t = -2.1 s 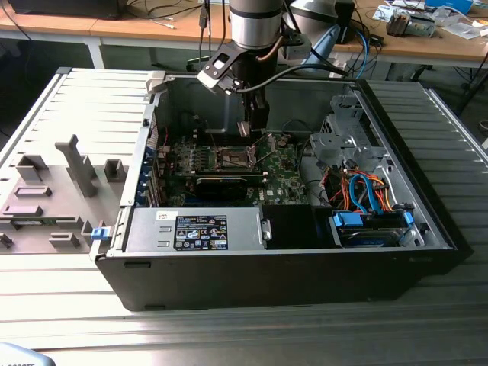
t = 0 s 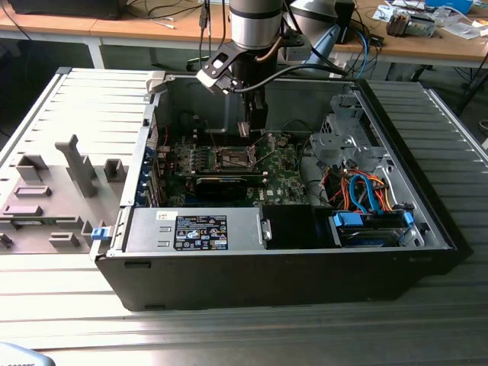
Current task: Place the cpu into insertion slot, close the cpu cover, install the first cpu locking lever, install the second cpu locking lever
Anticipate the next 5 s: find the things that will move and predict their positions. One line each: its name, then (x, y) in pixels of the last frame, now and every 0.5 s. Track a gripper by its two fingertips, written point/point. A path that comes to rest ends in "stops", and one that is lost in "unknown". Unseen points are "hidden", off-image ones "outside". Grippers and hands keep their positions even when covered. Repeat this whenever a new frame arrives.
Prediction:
cpu chip: (246, 130) (246, 130) (245, 130) (242, 131) (241, 132) (240, 132) stops
gripper: (254, 140)/(251, 126) (254, 141)/(251, 126) (252, 141)/(250, 126) (250, 142)/(247, 127) (248, 143)/(246, 128) (247, 143)/(245, 129) stops

